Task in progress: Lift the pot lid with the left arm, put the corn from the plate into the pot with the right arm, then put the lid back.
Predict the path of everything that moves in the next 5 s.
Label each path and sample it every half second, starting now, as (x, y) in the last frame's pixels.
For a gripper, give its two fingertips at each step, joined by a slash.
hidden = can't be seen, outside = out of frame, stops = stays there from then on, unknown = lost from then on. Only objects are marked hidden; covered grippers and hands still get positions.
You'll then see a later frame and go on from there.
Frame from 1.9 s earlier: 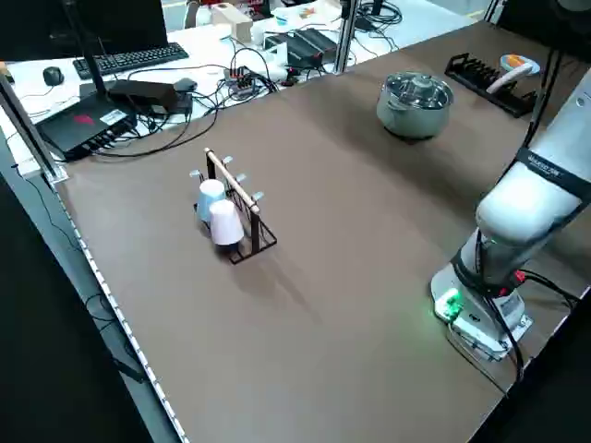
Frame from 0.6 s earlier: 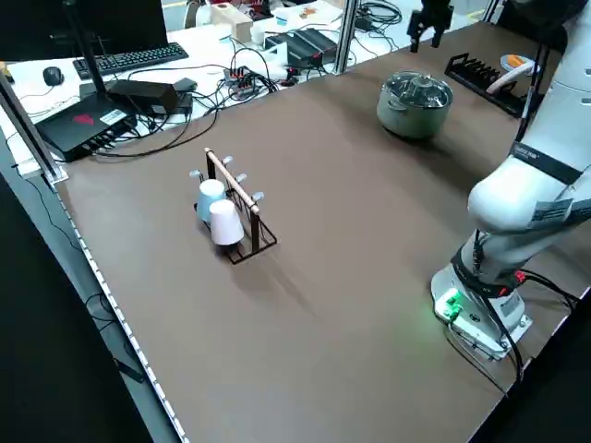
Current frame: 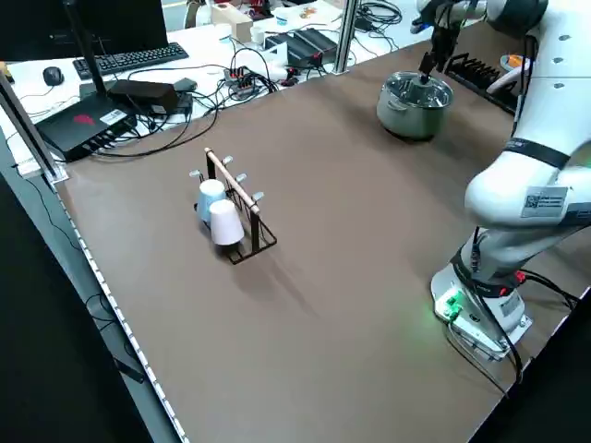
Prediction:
glass pot lid: (419, 90) (419, 90) (419, 90) (419, 90) (419, 90) (419, 90) (416, 88) (400, 79) (384, 69) (369, 67) (359, 93)
orange corn cob: (517, 63) (517, 63) (517, 63) (517, 63) hidden hidden hidden hidden hidden (477, 34) (437, 68)
left gripper: (423, 82)/(438, 72) (423, 84)/(435, 75) (422, 85)/(433, 78) (422, 85)/(430, 79) (421, 83)/(427, 79) (420, 83)/(426, 79) (417, 81)/(423, 78) (399, 70)/(406, 68) (381, 60)/(389, 59) (365, 57)/(374, 56) (355, 81)/(367, 80)
right gripper: (510, 60)/(526, 54) (510, 62)/(525, 57) (511, 65)/(523, 59) (512, 65)/(522, 59) (512, 60)/(522, 55) outside outside outside outside (470, 38)/(476, 32) (431, 71)/(438, 65)

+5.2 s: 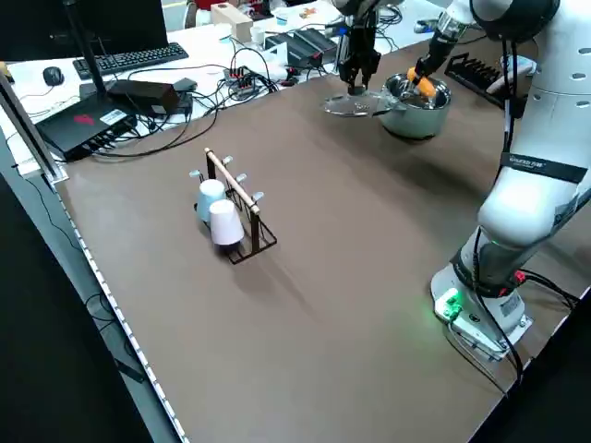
glass pot lid: (356, 103) (357, 106) (358, 109) (369, 104) (397, 84) (417, 73) (419, 79) (420, 85) stops
orange corn cob: (421, 82) (418, 89) (416, 96) (414, 101) stops
left gripper: (351, 91)/(364, 90) (352, 95)/(365, 93) (353, 98)/(365, 96) (364, 94)/(375, 92) (394, 76)/(403, 73) (415, 66)/(422, 62) (417, 72)/(424, 68) (420, 78)/(426, 75) (418, 79)/(427, 74) (410, 72)/(424, 63) (389, 48)/(409, 42)
right gripper: (416, 84)/(423, 78) (411, 90)/(422, 86) (407, 96)/(421, 94) (412, 87)/(427, 86) (434, 49)/(450, 46) (449, 23)/(464, 19) outside outside outside outside outside

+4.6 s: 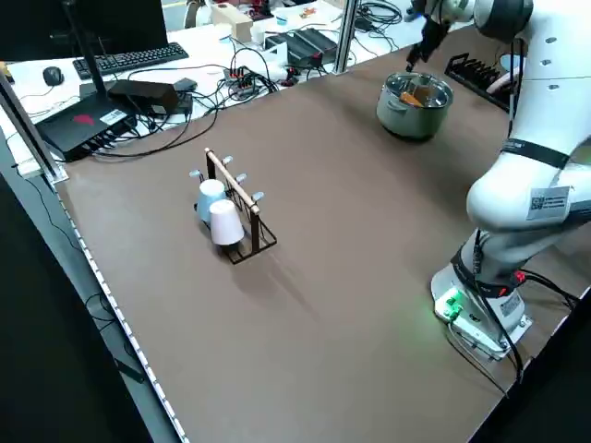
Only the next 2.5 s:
left gripper: (408, 71)/(424, 61) (384, 42)/(405, 37) (371, 32)/(397, 28) (363, 30)/(393, 27) (353, 26)/(381, 23) (342, 23)/(370, 20)

